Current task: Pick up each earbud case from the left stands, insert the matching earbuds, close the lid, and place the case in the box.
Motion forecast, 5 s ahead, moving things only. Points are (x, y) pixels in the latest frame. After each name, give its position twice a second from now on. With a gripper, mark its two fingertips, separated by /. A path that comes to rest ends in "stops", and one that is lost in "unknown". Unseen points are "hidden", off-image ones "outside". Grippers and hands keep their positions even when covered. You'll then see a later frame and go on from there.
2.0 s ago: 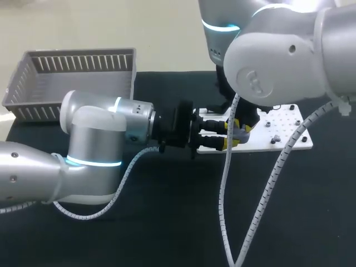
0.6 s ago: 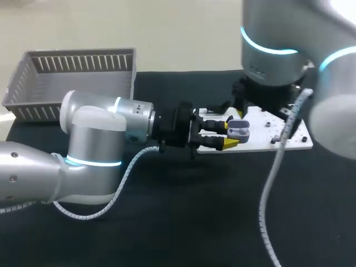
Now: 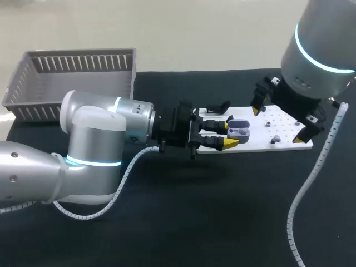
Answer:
robot's right gripper: (260, 115)/(295, 140) (262, 115)/(298, 137) (275, 125)/(313, 138) (270, 134)/(307, 144) (275, 137)/(302, 146) (279, 139)/(295, 144) (275, 137)/(289, 142) (273, 137)/(288, 142) (274, 139)/(286, 143) (274, 139)/(283, 143) (274, 140)/(280, 142)

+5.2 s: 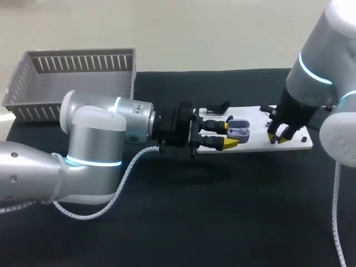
gray-purple earbud: (276, 139) (276, 126) (265, 124) (250, 126) (241, 128) (240, 127) (238, 128) (238, 130) (237, 130) stops
robot's right gripper: (273, 139)/(279, 141) (274, 126)/(281, 128) (272, 119)/(279, 119) (247, 127)/(255, 126) (237, 128)/(244, 127) (235, 126)/(242, 124) (233, 127)/(240, 125) (233, 129)/(240, 128) (233, 128)/(240, 127) (232, 129)/(239, 127) (229, 129)/(239, 127)

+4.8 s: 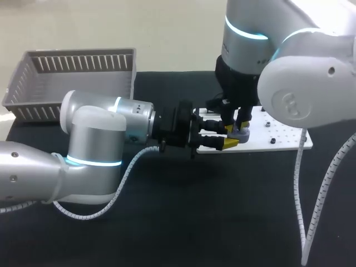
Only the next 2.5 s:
robot's right gripper: (232, 129)/(239, 128) (225, 122)/(250, 117) (245, 105)/(284, 106) (243, 116)/(281, 119) (242, 122)/(281, 123) (247, 106)/(287, 110)

